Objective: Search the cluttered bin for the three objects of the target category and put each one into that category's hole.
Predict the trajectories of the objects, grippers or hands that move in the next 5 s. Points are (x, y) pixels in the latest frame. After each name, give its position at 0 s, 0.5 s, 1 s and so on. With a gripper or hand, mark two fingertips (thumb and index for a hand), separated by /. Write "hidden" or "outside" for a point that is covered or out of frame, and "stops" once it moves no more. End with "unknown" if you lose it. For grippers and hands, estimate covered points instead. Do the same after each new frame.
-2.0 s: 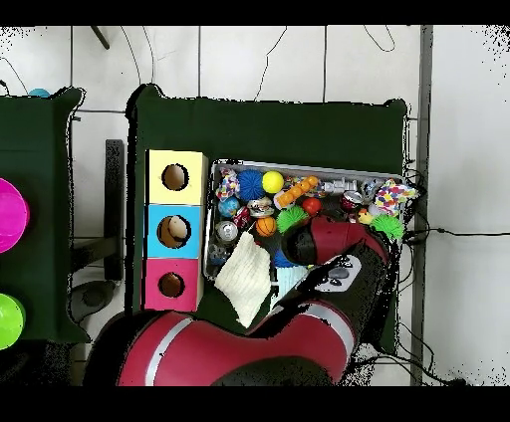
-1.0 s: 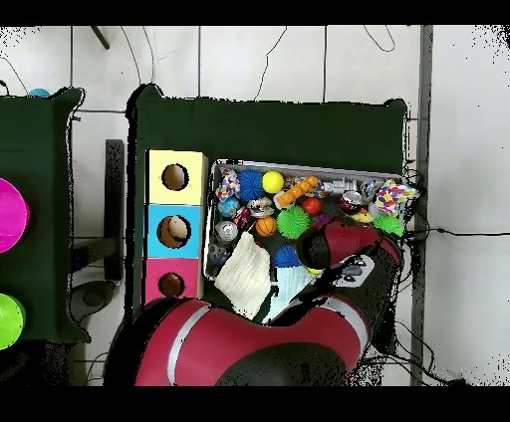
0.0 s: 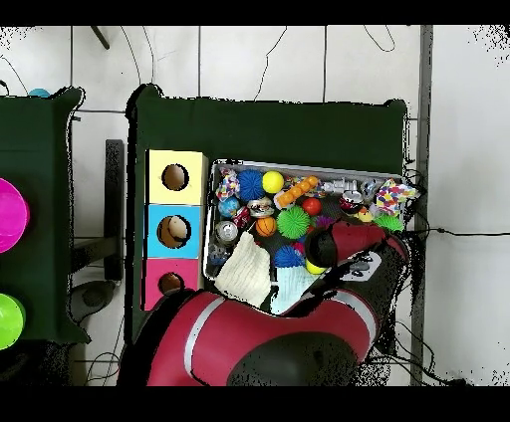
gripper: (365, 221)/(379, 223) (371, 221)/(371, 221) (372, 220)/(372, 220) (372, 220)/(372, 220) (367, 221)/(367, 221) (360, 222)/(360, 222) (355, 215)/(355, 215) (351, 207)/(351, 207) (346, 203)/(346, 203) (338, 215)/(338, 215) (338, 219)/(338, 219)

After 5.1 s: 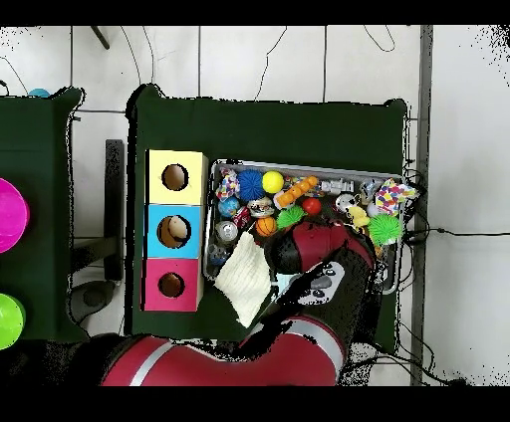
gripper: (338, 218)/(338, 218) (343, 210)/(343, 210) (338, 209)/(354, 212) (338, 213)/(354, 215) (334, 207)/(349, 206) (336, 213)/(350, 212) (344, 222)/(358, 221) (351, 229)/(364, 228) (355, 227)/(368, 226) (350, 218)/(363, 217) (347, 215)/(360, 213)

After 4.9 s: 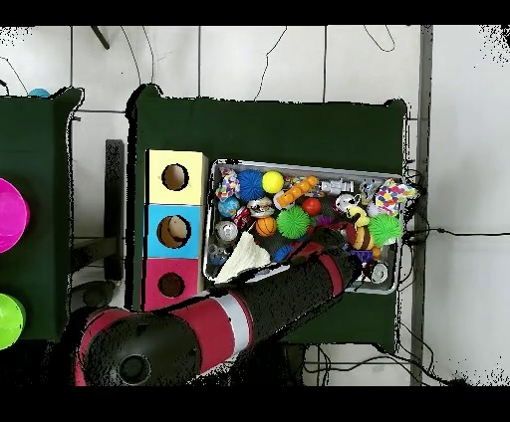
small blue bowl: (39, 99) (39, 99) (39, 99) (39, 99) (55, 91) (93, 79) (94, 96) (94, 101) (93, 101) hidden hidden
human hand on the left: outside outside outside outside outside (84, 62)/(76, 65) (87, 94)/(79, 94) (89, 100)/(81, 101) (89, 99)/(81, 100) outside outside
human hand on the right: outside outside outside (69, 68)/(80, 73) (63, 83)/(66, 92) (108, 89)/(108, 100) (135, 150)/(141, 161) (138, 142)/(144, 152) (132, 106)/(136, 115) (121, 70)/(116, 76) outside
gripper: (347, 215)/(361, 213) (347, 217)/(360, 216) (350, 217)/(363, 216) (351, 217)/(364, 216) (353, 216)/(365, 215) (355, 215)/(367, 214) (355, 214)/(367, 212) (362, 213)/(362, 213) (363, 212)/(363, 212) (362, 211)/(362, 211) (359, 210)/(359, 210)

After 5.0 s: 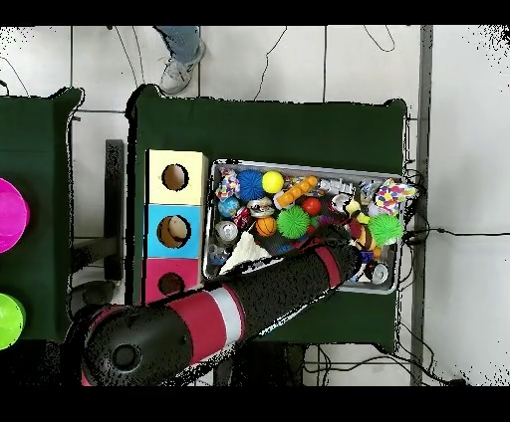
small yellow plush toy: (355, 212) (352, 224) (349, 245) (339, 246) (314, 246) (300, 250) (316, 261) (313, 266) (295, 268) (257, 275) (222, 269)
gripper: (359, 210)/(359, 210) (356, 225)/(356, 225) (355, 252)/(355, 252) (343, 248)/(343, 248) (314, 248)/(314, 248) (298, 252)/(298, 252) (318, 263)/(318, 263) (321, 274)/(321, 274) (297, 272)/(297, 272) (257, 278)/(257, 278) (218, 272)/(218, 272)

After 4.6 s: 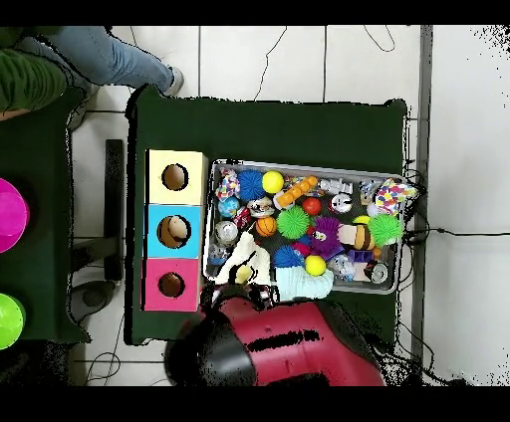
small yellow plush toy: (244, 276) (212, 266) (199, 261) (201, 262) (198, 265) (198, 266) (202, 261) (206, 253) (214, 246) (224, 250) (222, 258)
gripper: (244, 279)/(244, 279) (208, 267)/(208, 267) (205, 264)/(205, 264) (207, 269)/(207, 269) (198, 275)/(198, 275) (201, 273)/(201, 273) (211, 267)/(211, 267) (210, 256)/(210, 256) (218, 248)/(218, 248) (226, 254)/(226, 254) (221, 263)/(221, 263)

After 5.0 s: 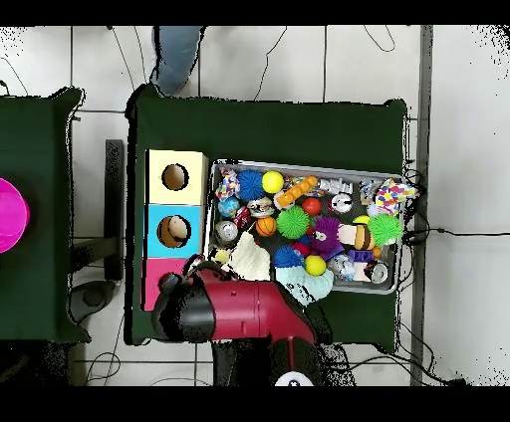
small yellow plush toy: (222, 258) (205, 258) (181, 263) (165, 272) (165, 279) (171, 282) (175, 283) stops
gripper: (219, 264)/(219, 264) (202, 263)/(202, 263) (179, 267)/(179, 267) (164, 280)/(164, 280) (169, 288)/(169, 288) (175, 292)/(175, 292) (177, 292)/(177, 292) (178, 292)/(178, 292) (174, 291)/(184, 295) (173, 291)/(188, 297) (173, 291)/(188, 297)

